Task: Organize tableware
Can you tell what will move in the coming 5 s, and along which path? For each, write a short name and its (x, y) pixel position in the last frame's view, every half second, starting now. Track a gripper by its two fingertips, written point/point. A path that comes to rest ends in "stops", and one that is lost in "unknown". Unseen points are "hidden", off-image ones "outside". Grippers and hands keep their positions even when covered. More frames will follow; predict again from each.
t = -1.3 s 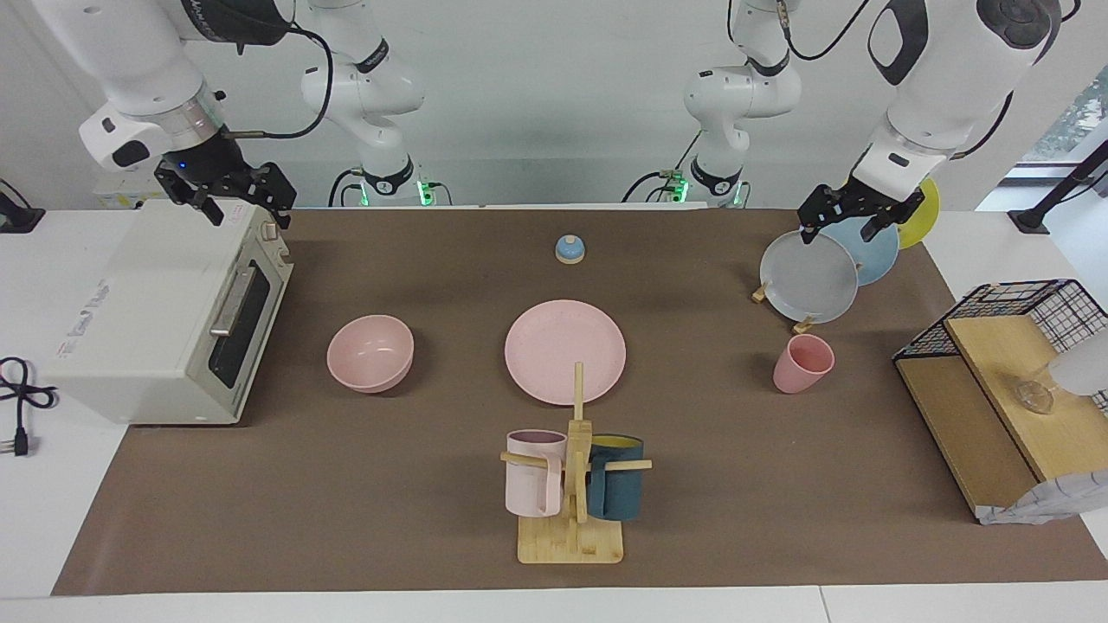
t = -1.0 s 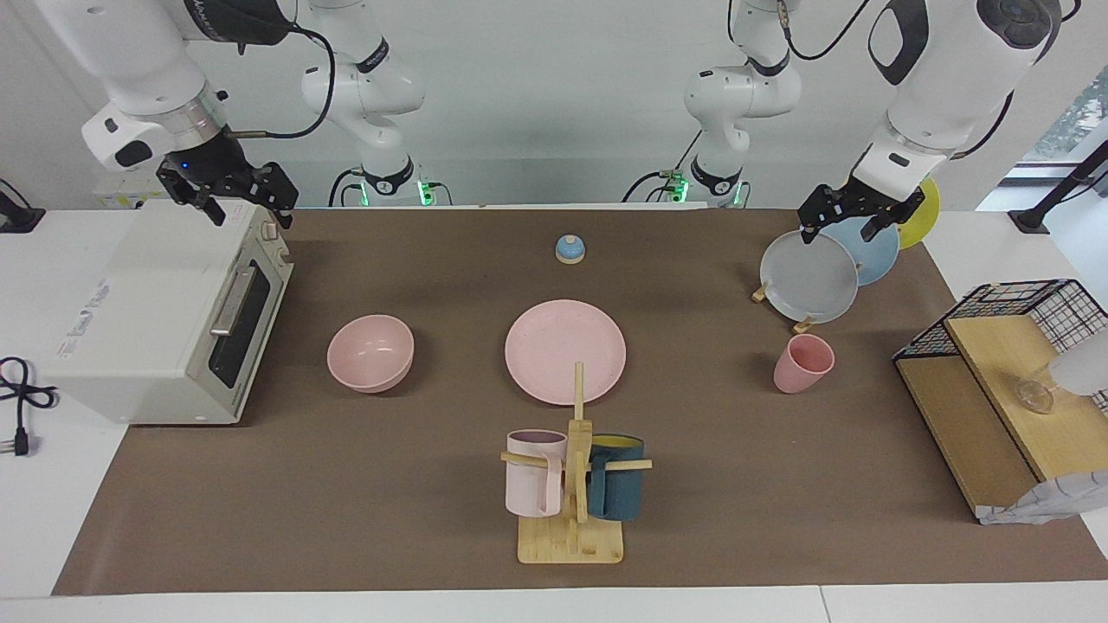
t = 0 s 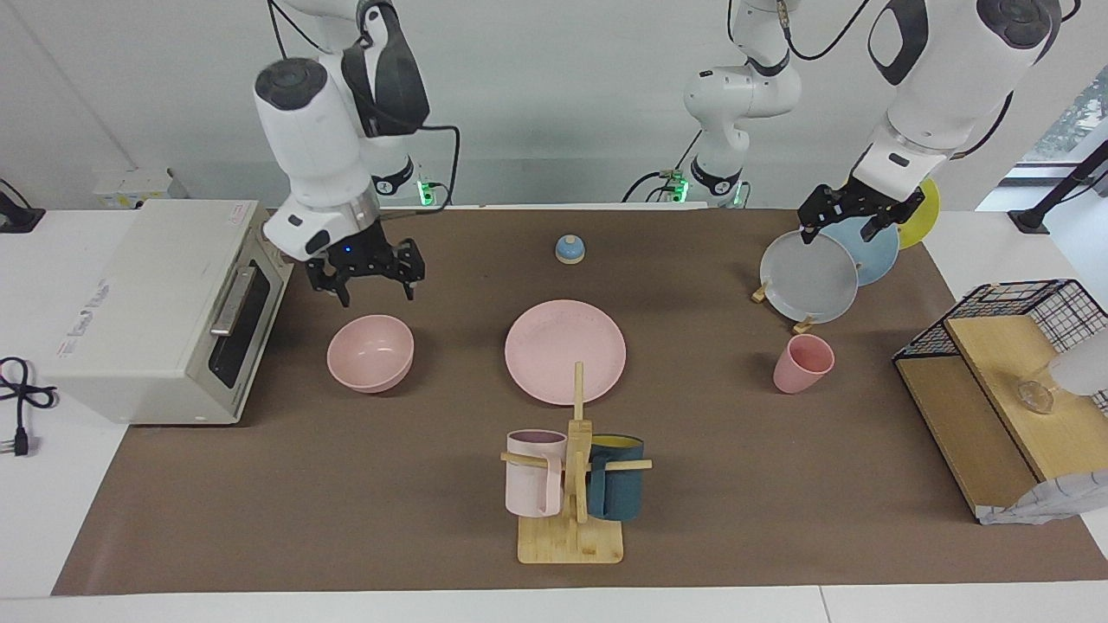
pink bowl: (371, 353) (371, 353) (373, 355) (393, 348) (466, 331) (539, 327) (558, 333) stops
pink cup without handle: (803, 363) (803, 363) (803, 363) (803, 363) (803, 363) (803, 363) (803, 363) (803, 363) (803, 362) (751, 319) (608, 299)
robot's left gripper: (809, 240)/(864, 238) (810, 240)/(864, 238) (810, 240)/(865, 238) (811, 240)/(865, 237) (815, 267)/(869, 263) (785, 356)/(834, 353) (772, 360)/(817, 353) (768, 368)/(789, 364) (784, 364)/(786, 364) (733, 316)/(736, 315) (583, 302)/(586, 302)
robot's right gripper: (348, 302)/(407, 296) (379, 349)/(429, 343) (395, 353)/(429, 349) (426, 345)/(429, 345) (546, 324)/(548, 324) (591, 335)/(593, 335) (597, 336)/(599, 336) (595, 331)/(608, 331) (546, 325)/(570, 327) (342, 271)/(393, 275) (276, 231)/(336, 233)

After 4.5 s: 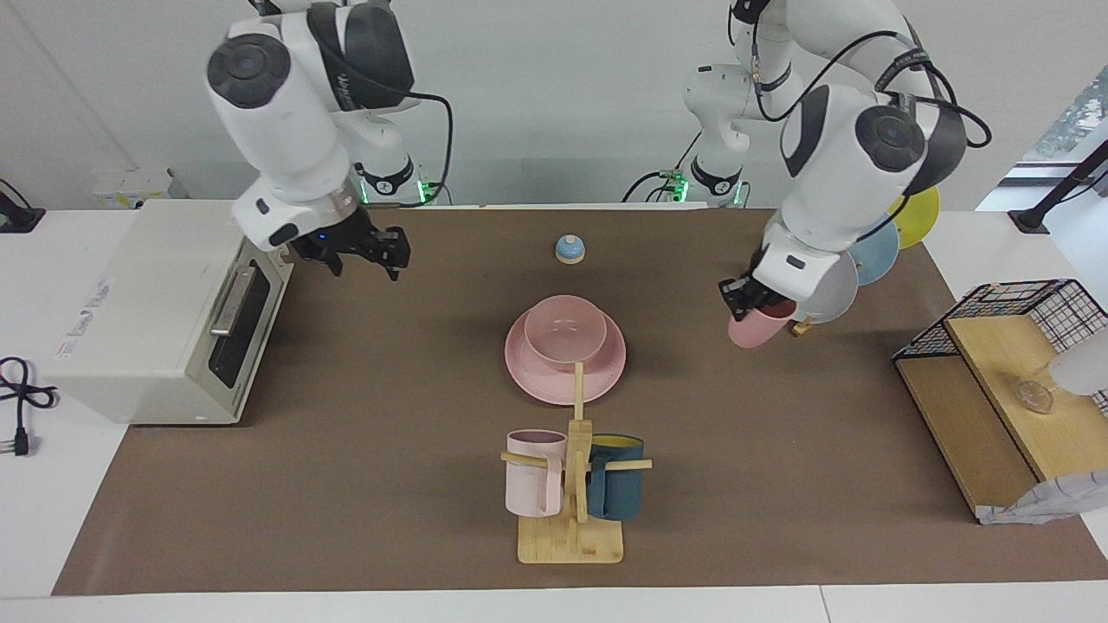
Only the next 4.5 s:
pink cup without handle: (760, 320) (617, 301) (590, 318) (578, 332) stops
robot's left gripper: (742, 320)/(745, 319) (590, 300)/(593, 300) (553, 329)/(556, 329) (555, 341)/(558, 340) (554, 349)/(556, 348) (542, 348)/(572, 340) (633, 299)/(683, 285) (800, 251)/(853, 243) (801, 229)/(853, 223) (804, 207)/(857, 201)
robot's right gripper: (354, 276)/(402, 280) (275, 233)/(336, 235) (259, 227)/(320, 227) (249, 235)/(310, 236) (247, 235)/(307, 237) (236, 235)/(296, 237) stops

